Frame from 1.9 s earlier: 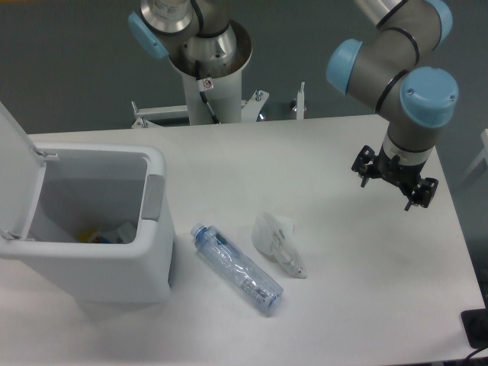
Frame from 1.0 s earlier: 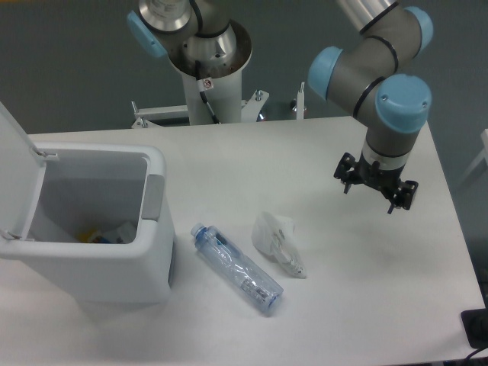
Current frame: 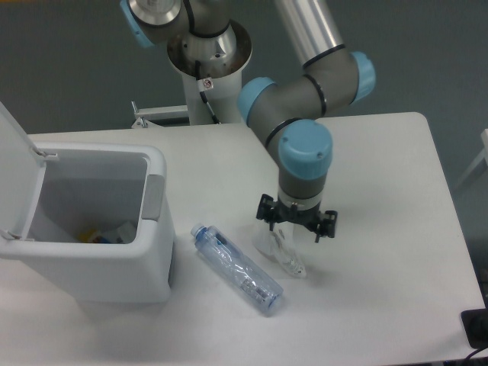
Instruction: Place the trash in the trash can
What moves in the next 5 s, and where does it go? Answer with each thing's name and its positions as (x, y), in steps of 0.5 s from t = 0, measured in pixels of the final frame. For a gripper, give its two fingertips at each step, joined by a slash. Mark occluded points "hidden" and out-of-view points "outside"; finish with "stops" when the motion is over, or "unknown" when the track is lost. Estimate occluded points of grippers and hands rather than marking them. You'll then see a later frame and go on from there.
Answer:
crumpled white plastic wrapper: (278, 243) (278, 243) (286, 259) (289, 265) (293, 277) (297, 288) (252, 271) (190, 238) (118, 202) (108, 209) (106, 224)
gripper: (318, 237)/(276, 227) (297, 248)/(257, 238) (282, 247)/(272, 245) (288, 246)/(288, 246) (302, 259)/(302, 259) (299, 266)/(299, 266) (254, 249)/(254, 249) (205, 216)/(205, 216) (126, 169)/(123, 168) (119, 183)/(82, 162) (153, 191)/(98, 164)

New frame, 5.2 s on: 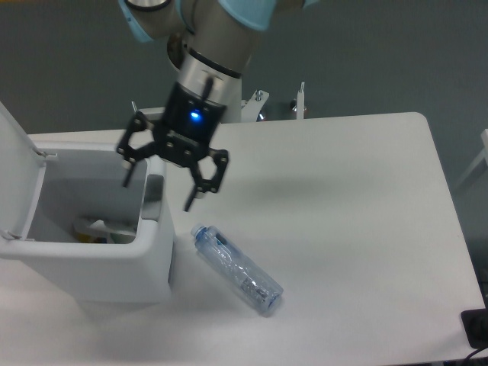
clear plastic bottle: (238, 268) (238, 268) (238, 268) (238, 268) (237, 268) (239, 266) (246, 263) (256, 271) (264, 277) (235, 264) (159, 248)
gripper: (175, 204)/(120, 180) (263, 222)/(213, 212) (282, 262)/(239, 267) (283, 280)/(244, 295) (274, 281)/(238, 296) (275, 281)/(240, 296) (267, 286)/(247, 295) (273, 292)/(252, 302) (301, 307)/(275, 316) (290, 276)/(257, 275) (160, 264)/(121, 255)

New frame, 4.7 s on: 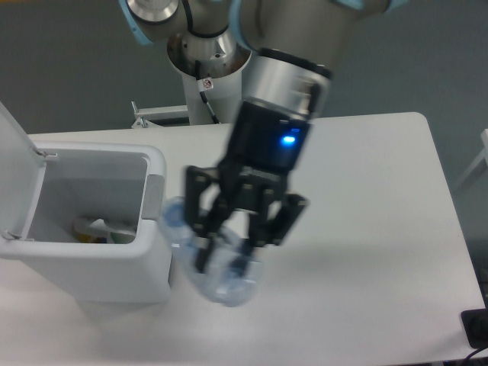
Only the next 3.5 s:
clear plastic bottle: (211, 254) (117, 242) (119, 237) stops
gripper: (250, 271)/(214, 267) (136, 261)/(98, 251) (113, 245)/(76, 233) (144, 233)/(78, 210) (255, 231)/(190, 222) (348, 218)/(286, 213) (413, 207)/(360, 209) (423, 212)/(372, 210)

